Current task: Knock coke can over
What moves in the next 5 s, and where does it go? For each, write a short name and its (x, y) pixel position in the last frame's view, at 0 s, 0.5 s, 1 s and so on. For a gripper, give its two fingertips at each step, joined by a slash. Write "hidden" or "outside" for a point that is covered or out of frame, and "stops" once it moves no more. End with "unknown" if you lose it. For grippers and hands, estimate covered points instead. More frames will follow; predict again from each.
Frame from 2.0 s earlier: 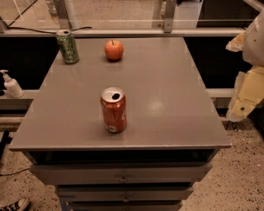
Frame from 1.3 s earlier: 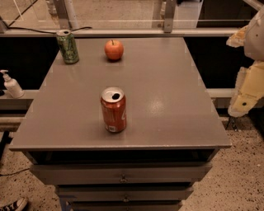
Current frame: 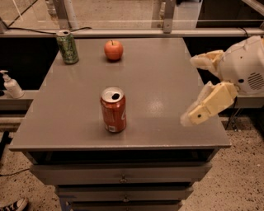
red coke can: (114, 110) (114, 110) (114, 110) (114, 110) (114, 110) (114, 110) (114, 110) (108, 100) (100, 88) (108, 81) (119, 76)
robot gripper: (183, 122)/(191, 60) (180, 121)/(188, 60) (163, 128)/(174, 68) (138, 136)/(155, 78) (121, 134)/(141, 80) (109, 128)/(133, 78) (99, 116)/(129, 74) (87, 93)/(124, 56) (76, 74)/(119, 41) (100, 88)/(133, 47) (124, 94)/(147, 48)

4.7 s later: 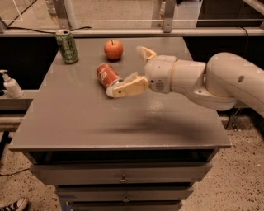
red coke can: (111, 79) (123, 75) (135, 71) (146, 67) (153, 65) (161, 62) (167, 60) (172, 57) (177, 55) (179, 54) (179, 54)
robot gripper: (108, 92)/(138, 49) (131, 94)/(151, 47) (155, 97)/(164, 46) (170, 97)/(174, 45) (172, 95)/(177, 45) (173, 93)/(180, 45) (178, 87)/(188, 41) (181, 81)/(194, 40) (177, 84)/(192, 46) (174, 87)/(190, 51) (177, 85)/(193, 49)

